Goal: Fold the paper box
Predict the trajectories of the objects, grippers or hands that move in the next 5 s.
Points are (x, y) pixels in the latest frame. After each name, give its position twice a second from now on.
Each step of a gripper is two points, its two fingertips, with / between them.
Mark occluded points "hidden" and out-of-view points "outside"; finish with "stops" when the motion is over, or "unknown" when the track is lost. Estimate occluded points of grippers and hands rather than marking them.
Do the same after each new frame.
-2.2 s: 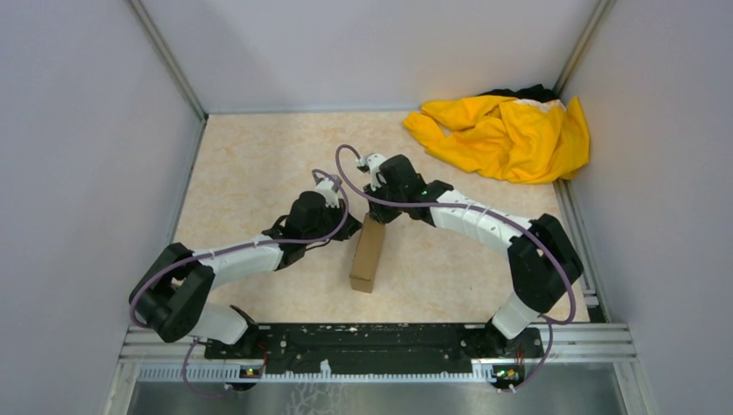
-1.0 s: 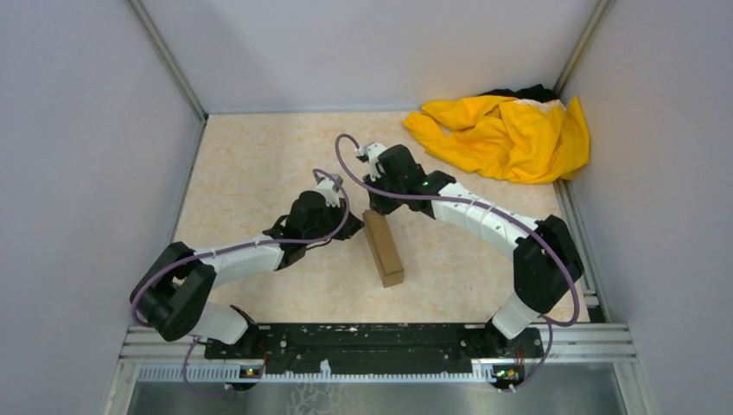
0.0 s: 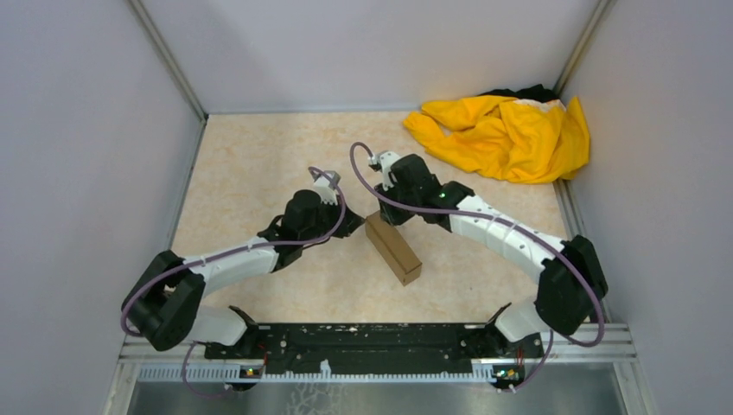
robot's left gripper: (364, 219)/(364, 219) (374, 209)/(374, 209) (380, 219)/(380, 219) (380, 223)/(380, 223) (381, 223)/(381, 223) (371, 214)/(381, 217) (333, 195)/(344, 195) (327, 203)/(337, 203) stops
robot's right gripper: (382, 216)/(385, 214) (407, 244)/(410, 242) (402, 253)/(405, 251) (404, 268)/(406, 267) (401, 263)/(409, 260) (387, 249)/(407, 232) (380, 249)/(398, 227) (372, 235)/(389, 213) (367, 232)/(383, 212) (365, 224)/(375, 211) (363, 224)/(375, 208)

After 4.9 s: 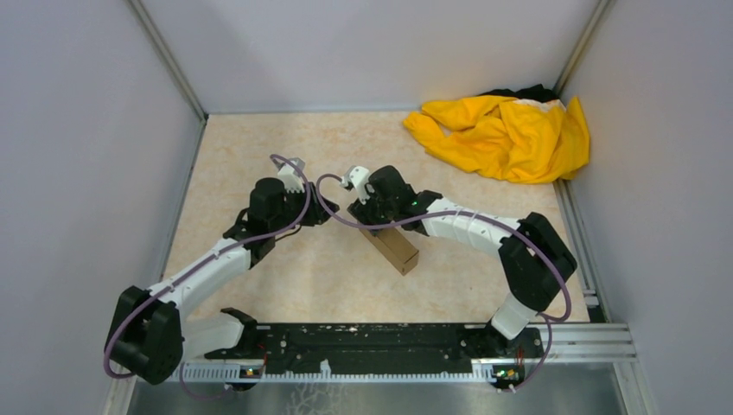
brown cardboard box: (387, 241) (387, 239) (386, 237) (388, 237) (386, 251) (387, 264) (385, 265) (385, 265) (385, 265) (382, 273) (379, 281)
robot's left gripper: (330, 206)/(337, 206) (331, 207)/(338, 207) (330, 207)/(338, 207) (330, 206)/(337, 206) (320, 215)/(328, 215) (313, 217)/(321, 217) (327, 228)/(332, 228) (337, 243)/(337, 243) (340, 275)/(340, 275) (345, 279)/(345, 279) (352, 264)/(352, 264)
robot's right gripper: (363, 224)/(375, 208) (362, 227)/(375, 210) (363, 218)/(369, 210) (363, 221)/(370, 209) (361, 248)/(370, 227) (351, 270)/(362, 236) (369, 255)/(372, 252) (397, 226)/(401, 224) (386, 227)/(389, 225) (378, 233)/(381, 231) (391, 253)/(394, 252)

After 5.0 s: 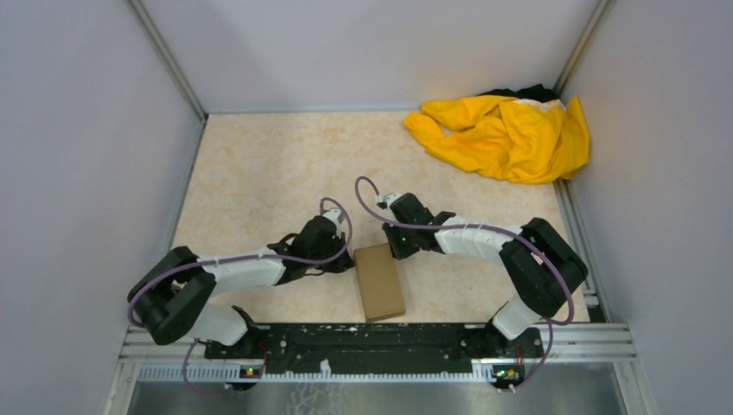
brown cardboard box: (379, 282) (377, 282) (377, 282) (373, 279) (371, 271) (367, 261) (367, 255) (371, 252) (375, 249) stops
robot's left gripper: (353, 263)/(353, 263) (352, 254)/(352, 254) (353, 257)/(353, 257) (355, 257)/(355, 257) (353, 252)/(353, 252) (334, 249)/(336, 249) (330, 252)/(330, 252) (348, 263)/(348, 263) (359, 251)/(359, 251) (353, 271)/(353, 271) (360, 276)/(360, 276)
robot's right gripper: (392, 254)/(396, 252) (391, 242)/(401, 237) (385, 253)/(393, 250) (382, 252)/(389, 250) (380, 246)/(388, 243) (365, 230)/(372, 227) (381, 234)/(392, 228) (393, 260)/(402, 255) (391, 259)/(399, 255) stops

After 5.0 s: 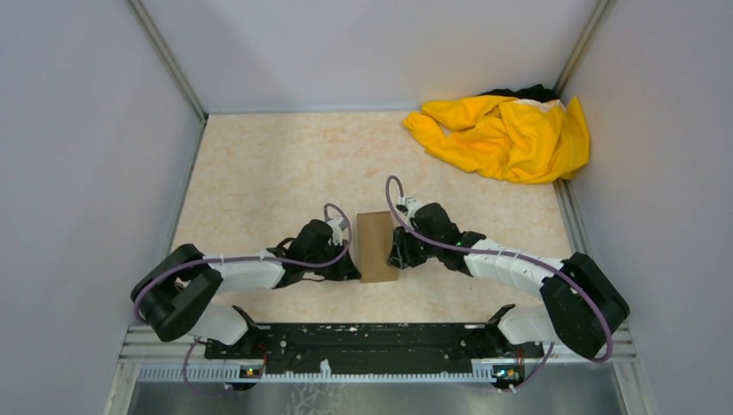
brown cardboard box: (377, 246) (373, 248) (375, 248) (376, 249) (373, 243) (362, 221) (351, 202) (340, 196) (335, 194) stops
robot's left gripper: (360, 276)/(360, 276) (364, 279)/(364, 279) (363, 279)/(363, 279) (339, 263)/(353, 265) (308, 205)/(334, 201) (307, 207)/(332, 203) (299, 205)/(324, 198) (296, 204)/(320, 197) (285, 185)/(309, 176) (283, 182)/(307, 176) (305, 203)/(330, 202)
robot's right gripper: (388, 261)/(396, 258) (385, 256)/(392, 254) (386, 259)/(398, 256) (401, 267)/(414, 264) (396, 285)/(408, 282) (386, 250)/(398, 249) (383, 210)/(395, 210) (374, 190)/(385, 190) (371, 180)/(383, 180) (391, 184)/(417, 175) (409, 216)/(436, 205)

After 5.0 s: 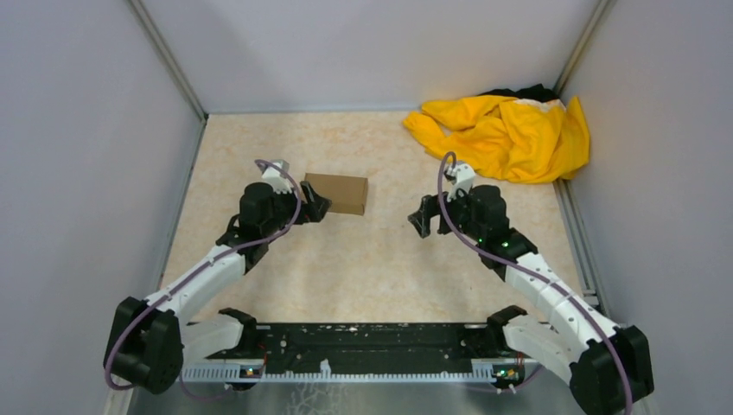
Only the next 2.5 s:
robot's left gripper: (303, 201)/(328, 200) (260, 190)/(287, 184) (256, 196)/(284, 195) (253, 201)/(282, 202) (254, 195)/(283, 197) (253, 195)/(282, 196)
robot's right gripper: (411, 214)/(440, 204) (479, 199)/(513, 206) (484, 205)/(518, 212) (476, 204)/(509, 207) (473, 199)/(506, 201) (473, 199)/(507, 201)

